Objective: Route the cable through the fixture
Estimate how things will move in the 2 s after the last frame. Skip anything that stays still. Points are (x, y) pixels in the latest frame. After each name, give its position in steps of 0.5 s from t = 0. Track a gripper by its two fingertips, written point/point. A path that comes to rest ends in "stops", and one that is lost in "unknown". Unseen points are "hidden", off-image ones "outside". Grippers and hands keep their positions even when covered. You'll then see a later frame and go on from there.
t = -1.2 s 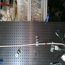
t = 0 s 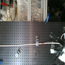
white cable with red mark: (31, 44) (29, 45) (28, 46) (26, 46) (25, 46)
robot's right gripper: (59, 45)/(60, 44) (52, 46)/(52, 45) (52, 49)/(52, 48) (52, 46)/(52, 45) (50, 46)/(50, 45)

